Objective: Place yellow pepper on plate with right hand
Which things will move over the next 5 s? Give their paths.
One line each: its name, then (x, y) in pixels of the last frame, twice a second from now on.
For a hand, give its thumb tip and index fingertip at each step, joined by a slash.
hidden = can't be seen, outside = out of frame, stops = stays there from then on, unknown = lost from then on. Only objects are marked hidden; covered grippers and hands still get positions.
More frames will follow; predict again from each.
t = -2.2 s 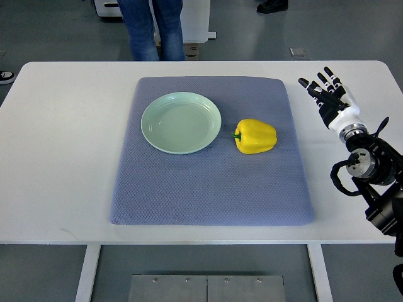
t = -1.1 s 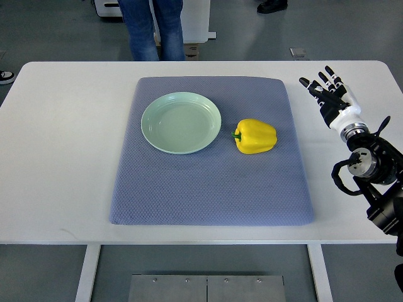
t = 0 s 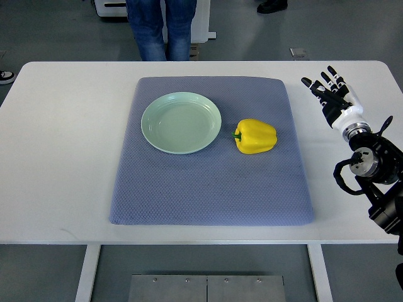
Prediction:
yellow bell pepper: (255, 136) (255, 136) (255, 136) (255, 136) (255, 136) (255, 136) (255, 136) (255, 136) (255, 137) (255, 133) (235, 120)
white and black robot hand: (302, 79)/(329, 67) (301, 73)/(322, 54) (280, 96)/(287, 61) (259, 118)/(252, 68) (246, 138)/(228, 82) (246, 150)/(223, 101) (247, 153)/(223, 110) (250, 153)/(227, 116) (255, 153)/(233, 122) (255, 150)/(236, 119) (235, 137)/(217, 105)

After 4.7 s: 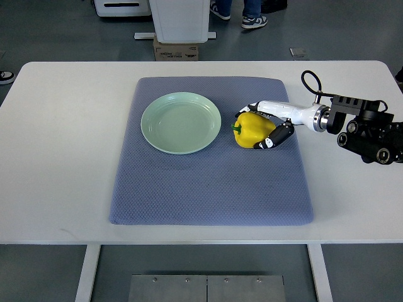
yellow bell pepper: (254, 130) (222, 113) (187, 112) (182, 114) (185, 120) (187, 127) (187, 133) stops
white and black robot hand: (254, 147)/(236, 116) (223, 130)/(204, 98) (188, 130)/(169, 97) (182, 132)/(166, 98) (183, 138)/(171, 103) (184, 145)/(176, 109) (188, 150)/(173, 106) (181, 141)/(168, 90) (181, 107)/(181, 55) (219, 81)/(237, 43) (265, 70)/(290, 50)

